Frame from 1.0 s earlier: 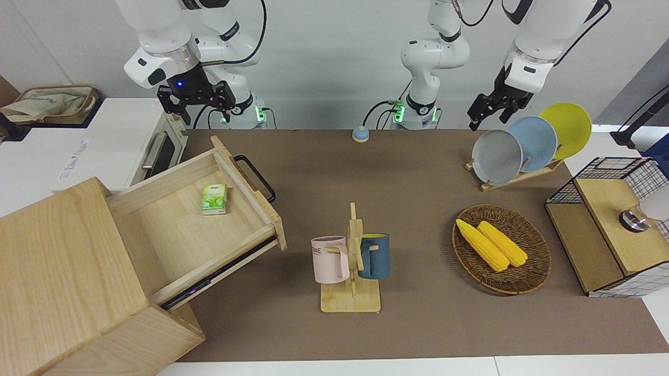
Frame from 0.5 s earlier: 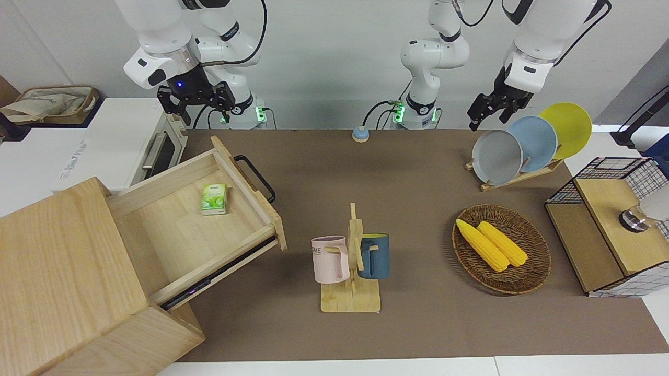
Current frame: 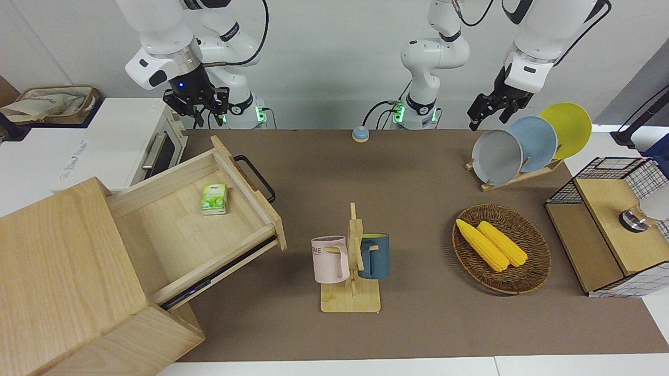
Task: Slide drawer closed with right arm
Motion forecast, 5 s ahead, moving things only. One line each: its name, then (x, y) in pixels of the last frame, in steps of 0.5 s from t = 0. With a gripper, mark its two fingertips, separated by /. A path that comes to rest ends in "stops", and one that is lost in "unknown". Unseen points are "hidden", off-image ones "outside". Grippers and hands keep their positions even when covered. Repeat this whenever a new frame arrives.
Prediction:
wooden drawer with black handle: (190, 221) (190, 221) (190, 221) (190, 221) (190, 221) (190, 221) (190, 222) (178, 229) (153, 242) (128, 256) (104, 269)
small green box: (214, 198) (214, 198) (214, 198) (214, 198) (214, 198) (214, 198) (214, 199) (202, 205) (177, 218) (153, 231) (132, 241)
robot's right gripper: (219, 121)/(226, 121) (251, 112)/(251, 112) (279, 126)/(279, 126) (281, 153)/(282, 154) (285, 172)/(285, 173) (281, 184)/(281, 184) (273, 188)/(273, 189) (263, 198)/(263, 198) (239, 209)/(239, 209) (213, 221)/(213, 221) (184, 234)/(185, 234)

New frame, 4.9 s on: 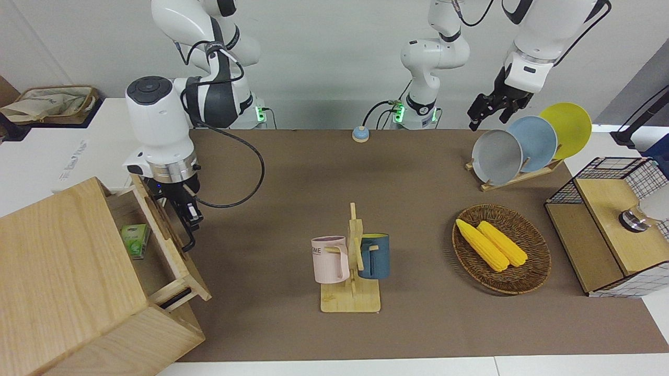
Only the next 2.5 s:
wooden drawer with black handle: (107, 267) (85, 279) (73, 286) stops
robot's right gripper: (187, 233)/(187, 233) (163, 244)/(163, 244) (161, 247)/(161, 248) (207, 216)/(207, 216) (207, 169)/(217, 171) (186, 128)/(224, 128)

